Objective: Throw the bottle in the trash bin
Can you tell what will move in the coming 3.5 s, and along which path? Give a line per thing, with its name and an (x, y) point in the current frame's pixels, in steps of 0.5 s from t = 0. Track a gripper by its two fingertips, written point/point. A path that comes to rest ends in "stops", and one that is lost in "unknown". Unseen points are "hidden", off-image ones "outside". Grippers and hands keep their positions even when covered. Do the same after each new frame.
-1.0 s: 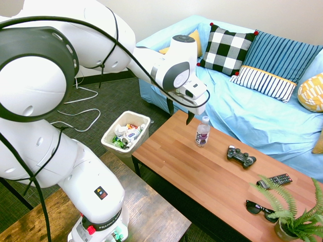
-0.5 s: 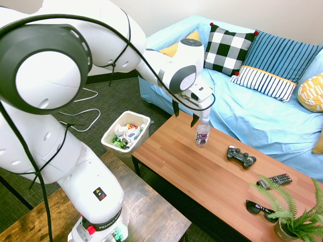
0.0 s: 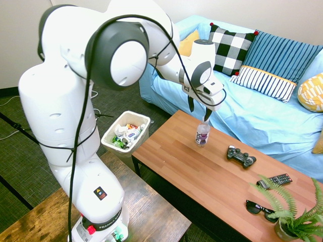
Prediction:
clear plastic bottle with purple label: (203, 133) (203, 133) (203, 133) (203, 133) (202, 129) (191, 118) (154, 110) (130, 105)
gripper: (205, 119)/(193, 110) (207, 125)/(196, 116) (208, 127)/(198, 119) (209, 128)/(200, 120) (208, 124)/(202, 119) (193, 102)/(188, 99) (150, 83)/(145, 82) (125, 98)/(121, 98)

